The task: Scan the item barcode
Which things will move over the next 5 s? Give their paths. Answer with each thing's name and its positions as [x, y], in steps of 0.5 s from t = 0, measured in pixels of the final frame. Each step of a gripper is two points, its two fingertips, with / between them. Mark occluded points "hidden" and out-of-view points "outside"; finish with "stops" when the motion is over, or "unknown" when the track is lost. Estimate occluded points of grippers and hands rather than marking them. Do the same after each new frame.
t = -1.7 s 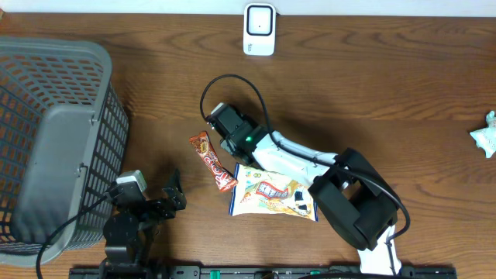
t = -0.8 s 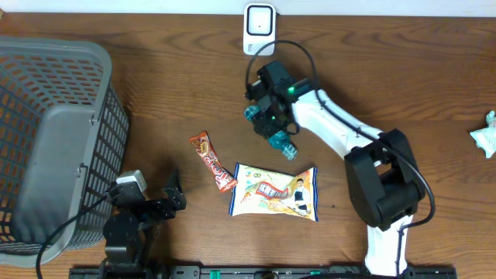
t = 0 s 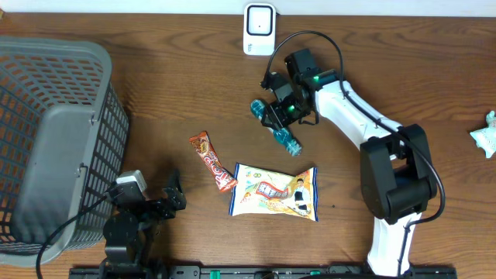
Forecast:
teal mouthwash bottle: [275, 127] [272, 130] [271, 132] [271, 132] [271, 132] [270, 128] [282, 105] [277, 106] [271, 110] [265, 114] [266, 107]
robot's right gripper: [263, 122]/[275, 116] [264, 122]/[275, 115] [262, 123]/[281, 112] [273, 142]/[289, 128] [278, 146]/[291, 133] [275, 143]/[280, 138] [284, 120]/[292, 116] [276, 125]/[289, 116] [278, 126]/[285, 123] [265, 133]/[271, 131] [268, 129]/[271, 126]

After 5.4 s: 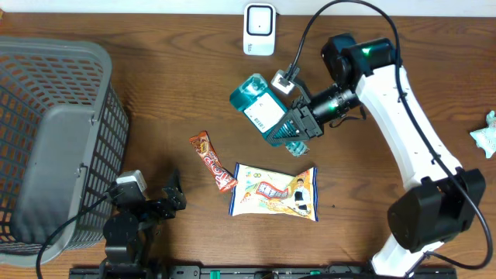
teal mouthwash bottle: [267, 114] [258, 80] [254, 41] [252, 27] [252, 17] [290, 17] [422, 90] [473, 120] hidden hidden [483, 127]
pale mint packet: [486, 136] [486, 136] [486, 136] [486, 136] [486, 136] [486, 136] [486, 136] hidden hidden hidden [494, 148]
robot's right gripper: [269, 137]/[271, 133] [262, 97]/[266, 88] [260, 50]/[266, 41] [266, 26]/[273, 19] [267, 24]/[273, 16] [310, 33]/[317, 26] [431, 90]/[442, 88] [455, 119]/[494, 128] [391, 49]/[427, 60] [263, 96]/[296, 87] [204, 157]/[227, 135]

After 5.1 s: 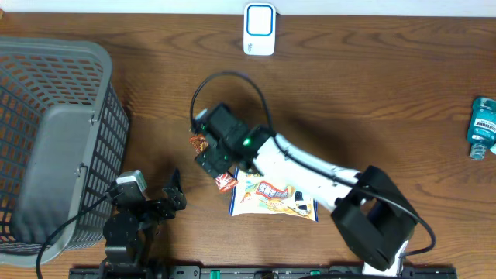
red candy bar: [213, 161] [215, 156] [227, 145] [256, 136] [263, 129] [269, 125] [276, 121] [277, 124] [279, 128] [283, 132] [286, 136]
robot's right gripper: [203, 163]/[225, 141] [214, 165]/[215, 163] [224, 136]/[224, 136] [253, 135]/[253, 135] [257, 128]/[257, 128] [265, 107]/[285, 109] [279, 100]/[279, 100] [278, 125]/[278, 125] [282, 124]/[282, 124] [278, 149]/[278, 149] [285, 137]/[285, 137]

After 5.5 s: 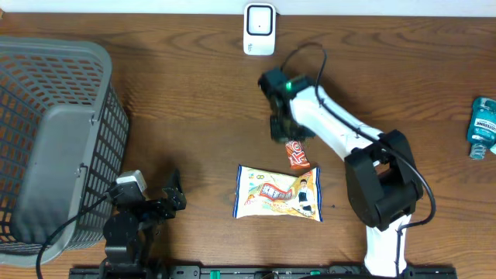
red candy bar: [290, 140] [280, 139] [270, 139] [260, 138] [253, 137] [253, 136] [245, 133] [237, 135] [240, 133] hidden hidden
robot's right gripper: [288, 135]/[295, 135] [277, 144]/[301, 140] [297, 150]/[297, 150] [254, 136]/[254, 136] [250, 135]/[250, 135] [250, 133]/[250, 133] [245, 127]/[245, 127] [238, 136]/[238, 136] [233, 124]/[249, 107] [219, 134]/[230, 119] [242, 124]/[242, 124]

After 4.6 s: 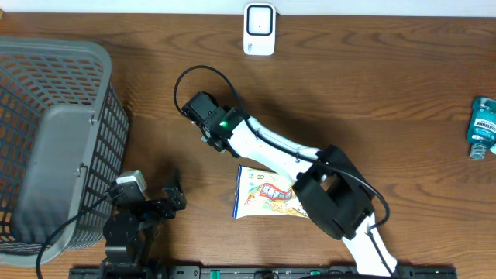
red candy bar: hidden [239, 148] [239, 148] [239, 148] [239, 148] hidden [252, 151] [252, 151] [252, 151] hidden hidden
robot's right gripper: [220, 131]/[230, 118] [244, 129]/[244, 129] [224, 130]/[225, 129] [231, 155]/[252, 134] [233, 154]/[246, 136] [258, 142]/[258, 142] [244, 133]/[244, 133] [236, 155]/[261, 143] [233, 155]/[260, 132] [252, 163]/[273, 140] [272, 157]/[273, 157]

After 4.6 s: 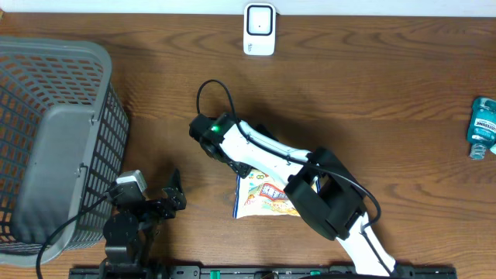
red candy bar: hidden hidden hidden [247, 138] [232, 137] [216, 136] [226, 79] [237, 38] [246, 15] [303, 17] [444, 93]
robot's right gripper: [253, 163]/[274, 141] [272, 156]/[272, 156] [259, 160]/[259, 160] [254, 156]/[254, 156] [224, 151]/[224, 151] [222, 156]/[222, 156] [234, 94]/[234, 94] [260, 34]/[260, 34] [267, 22]/[267, 22] [322, 48]/[322, 48] [446, 103]/[446, 103]

